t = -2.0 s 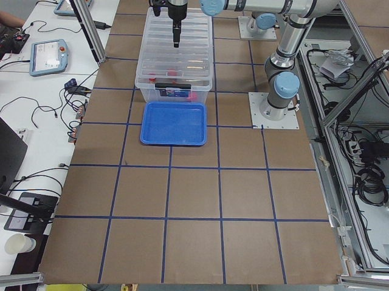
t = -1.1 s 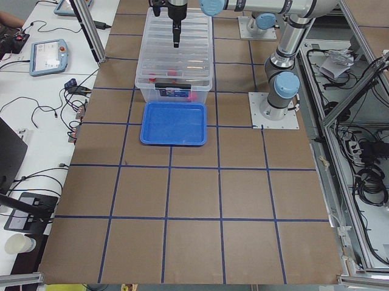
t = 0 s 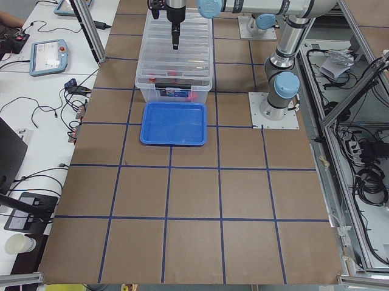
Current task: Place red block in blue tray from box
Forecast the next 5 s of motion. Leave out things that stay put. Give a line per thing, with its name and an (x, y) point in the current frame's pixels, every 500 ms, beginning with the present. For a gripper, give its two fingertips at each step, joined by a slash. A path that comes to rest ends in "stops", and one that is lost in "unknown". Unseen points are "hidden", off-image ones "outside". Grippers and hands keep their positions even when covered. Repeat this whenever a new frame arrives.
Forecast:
clear plastic box lid: (176, 45) (177, 42) (177, 40) (177, 35) (178, 30) (178, 25) (178, 22) stops
robot's left gripper: (175, 50)/(176, 37) (175, 54)/(175, 41) (176, 58)/(176, 45) (173, 61)/(174, 48) (173, 63)/(174, 50) (173, 65)/(175, 52) (174, 68)/(175, 56) (175, 74)/(176, 62) (176, 81)/(178, 69) (179, 85)/(180, 73) (178, 88)/(178, 75)
robot's right gripper: (179, 10)/(180, 2) (176, 13)/(177, 5) (176, 13)/(177, 4) (176, 9)/outside (177, 5)/outside (178, 1)/outside outside outside outside outside outside

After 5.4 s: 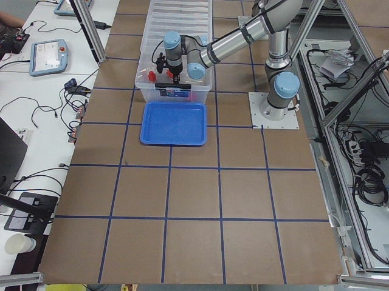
red block: hidden hidden hidden hidden hidden (163, 73) (165, 82) (169, 97) (173, 111) (174, 119) (174, 119)
robot's left gripper: (178, 89)/(178, 77) (177, 92)/(177, 80) (176, 94)/(176, 83) (174, 91)/(174, 86) (169, 84)/(170, 79) (163, 73)/(163, 68) (162, 96)/(162, 91) (170, 119)/(171, 113) (173, 127)/(173, 118) (171, 121)/(173, 107) (169, 90)/(171, 75)

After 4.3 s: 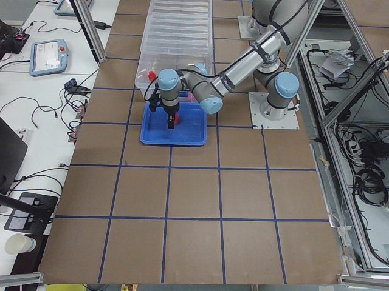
clear plastic box lid: (178, 22) (178, 22) (178, 22) (178, 22) (178, 22) (178, 22) (178, 22) (178, 23) (178, 24) (178, 29) (177, 38)
robot's left gripper: (173, 127)/(174, 114) (169, 109)/(171, 94) (170, 70)/(172, 57) (173, 51)/(175, 39) (176, 44)/(177, 32) (191, 42)/(190, 30) (188, 42)/(188, 30) (183, 42)/(184, 30) stops
robot's right gripper: outside outside outside outside outside outside outside outside outside (183, 2)/outside (182, 8)/outside

